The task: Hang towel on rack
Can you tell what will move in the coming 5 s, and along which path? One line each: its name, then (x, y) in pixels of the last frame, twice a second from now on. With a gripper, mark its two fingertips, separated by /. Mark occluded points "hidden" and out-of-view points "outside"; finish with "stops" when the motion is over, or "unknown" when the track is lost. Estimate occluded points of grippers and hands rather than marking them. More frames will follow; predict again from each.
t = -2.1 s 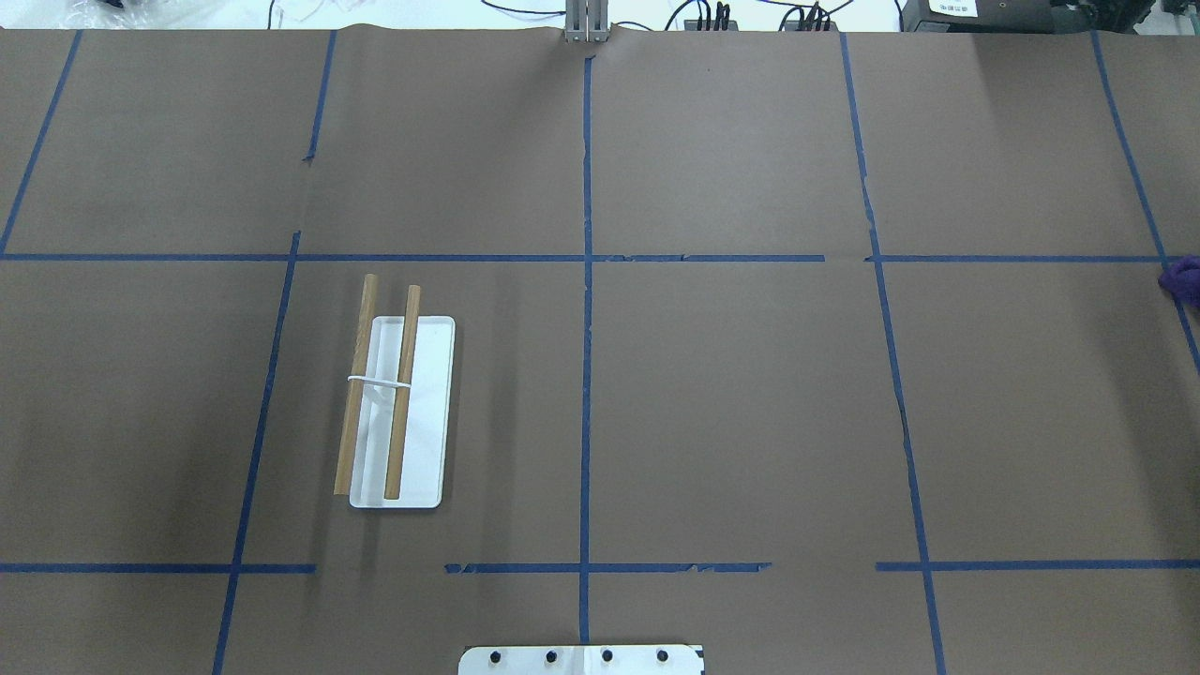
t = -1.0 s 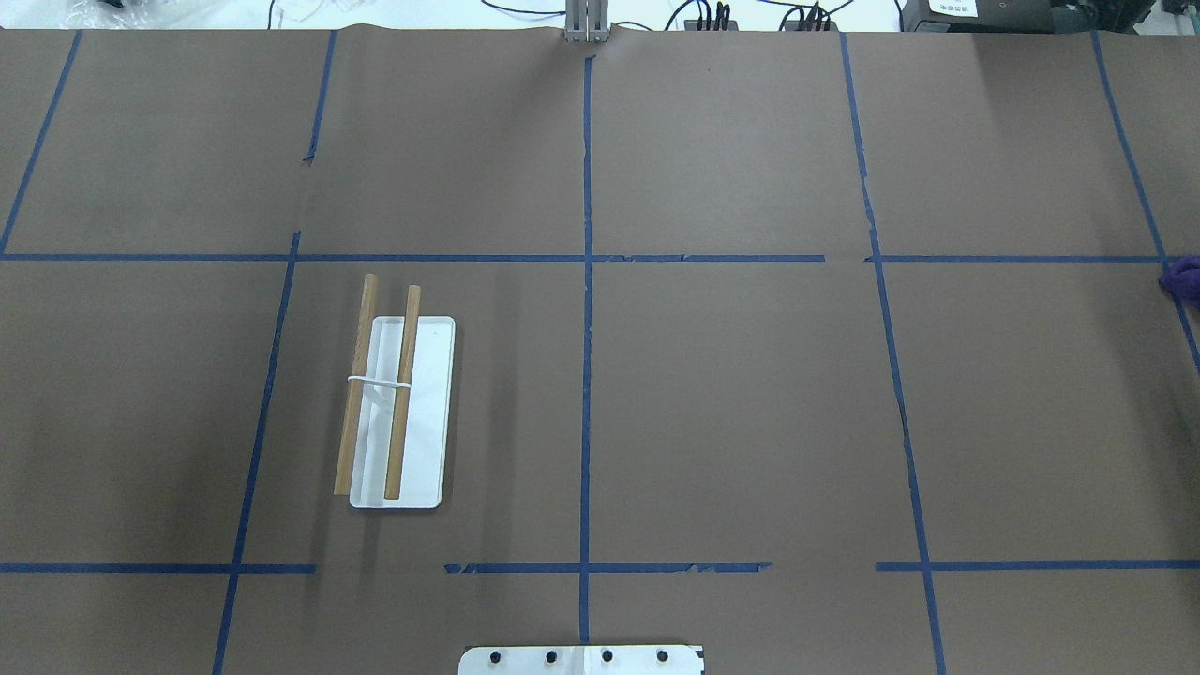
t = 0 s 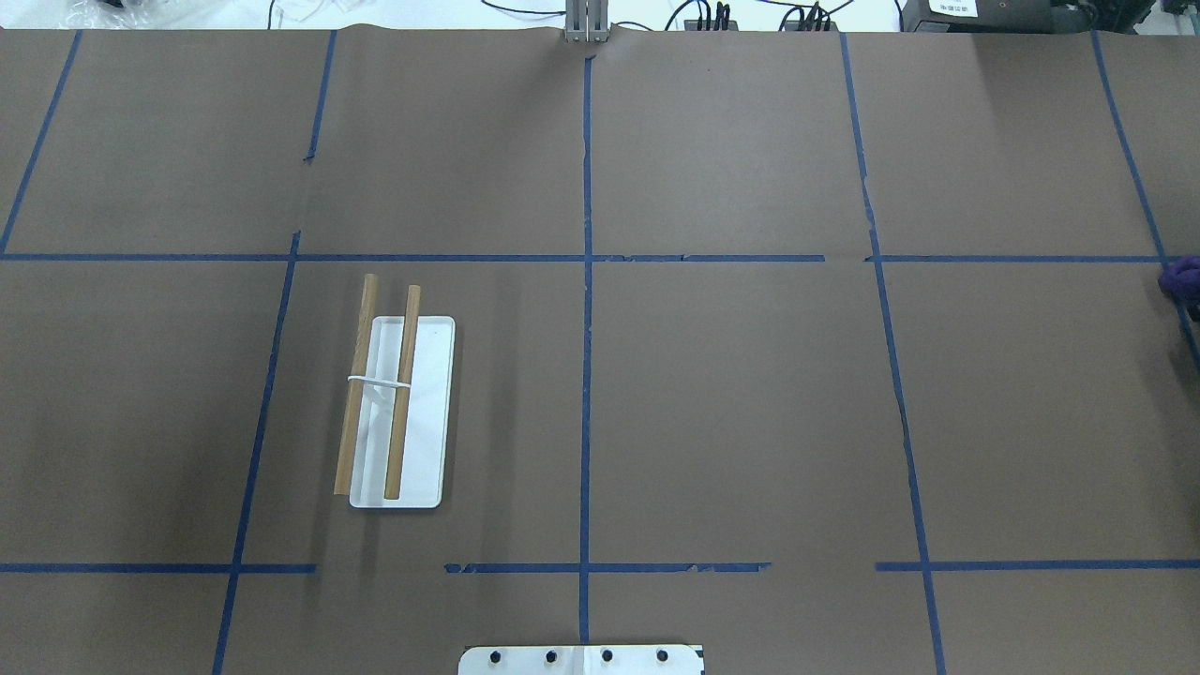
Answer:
purple towel: (1183, 281) (1183, 281) (1185, 234) (1188, 181) (1069, 158) (887, 151) (690, 184) (629, 211) (597, 227) (579, 240) (571, 243)
robot's left gripper: outside outside outside outside outside outside/(58, 60) (213, 116)/(269, 72) (437, 210)/(491, 145) (494, 229)/(547, 157) (503, 226)/(552, 160) (523, 214)/(553, 173)
robot's right gripper: outside outside outside outside (1171, 82)/(1175, 82) (891, 83)/(895, 84) (698, 154)/(702, 155) (625, 183)/(629, 185) (606, 192)/(611, 194) (588, 207)/(593, 209) (578, 209)/(583, 211)

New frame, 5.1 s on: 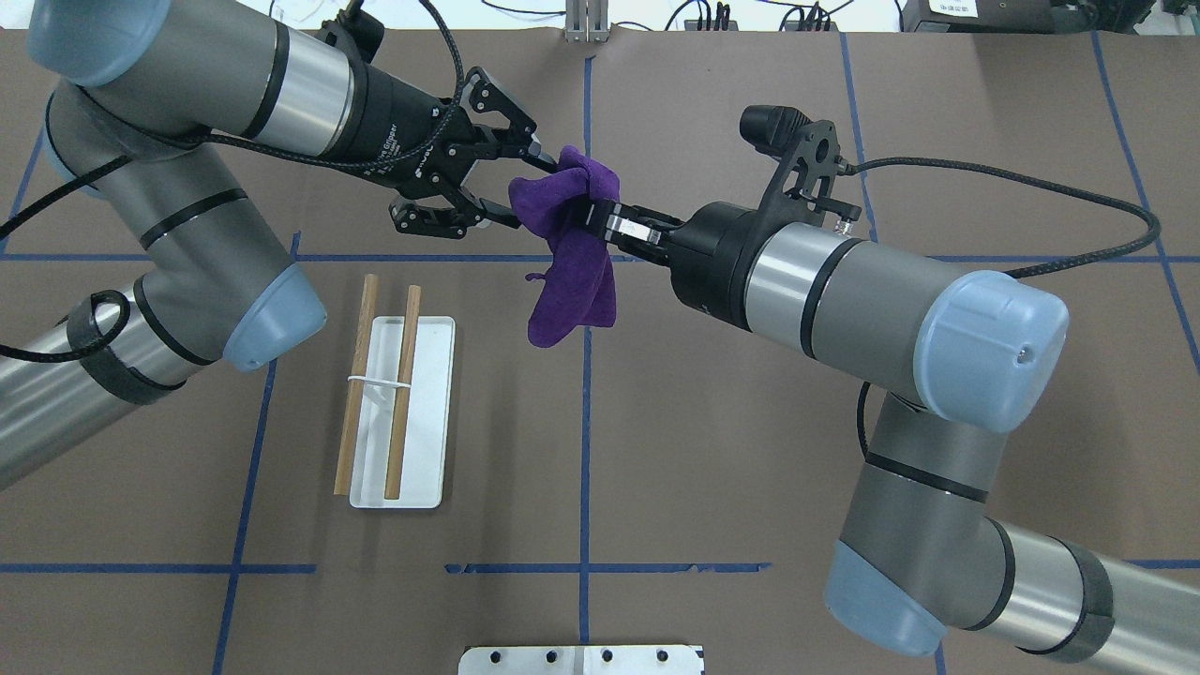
purple towel: (570, 244) (572, 249) (559, 263) (526, 259) (554, 235) (550, 294) (527, 389) (444, 399) (360, 403) (354, 400) (374, 405)
robot's left gripper: (530, 207)/(549, 181) (541, 196)/(542, 194) (541, 195)/(543, 193) (541, 182)/(542, 180) (553, 127)/(554, 125) (565, 190)/(567, 189) (518, 293)/(520, 292) (380, 329)/(382, 328) (239, 313)/(241, 312) (206, 319)/(208, 318) (185, 326)/(206, 317)
robot's right gripper: (577, 209)/(582, 210) (574, 210)/(579, 212) (591, 229)/(640, 245) (727, 277)/(788, 293) (862, 236)/(933, 240) (1024, 198)/(1109, 190) (1180, 197)/outside outside outside outside outside

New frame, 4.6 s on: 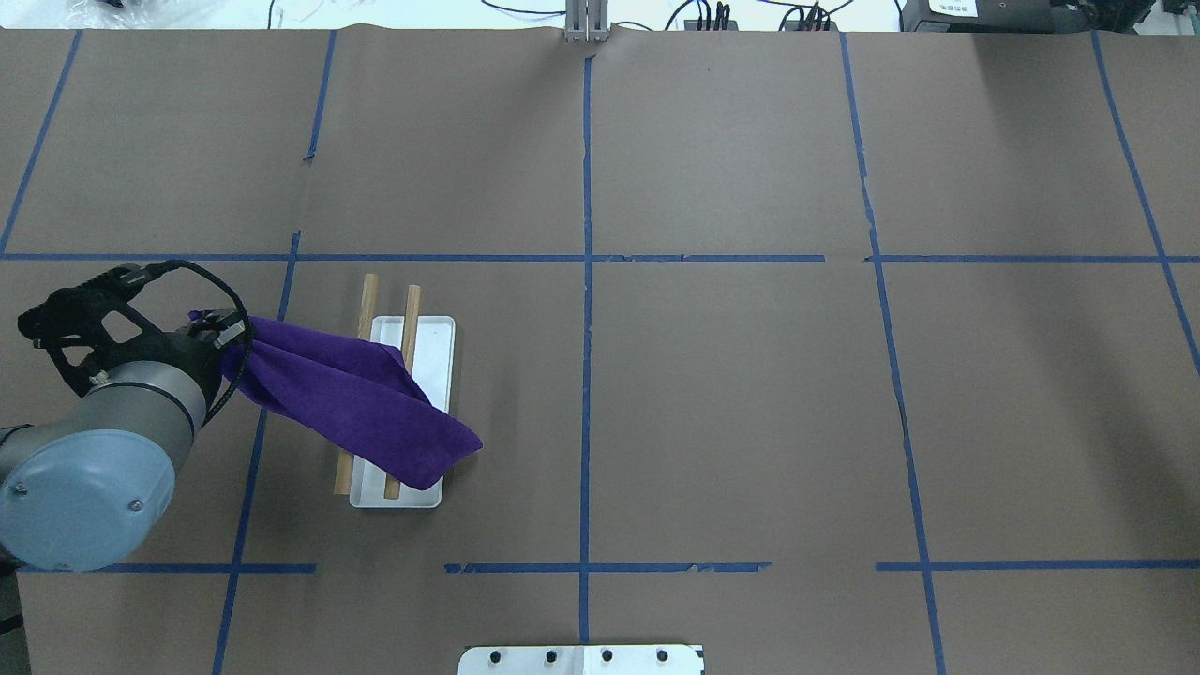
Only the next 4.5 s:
purple towel: (354, 399) (378, 406) (394, 411) stops
robot's left gripper: (203, 319)/(204, 319) (179, 328)/(217, 313) (176, 333)/(264, 313) (127, 271)/(224, 273) (20, 193)/(117, 214) outside outside outside outside outside

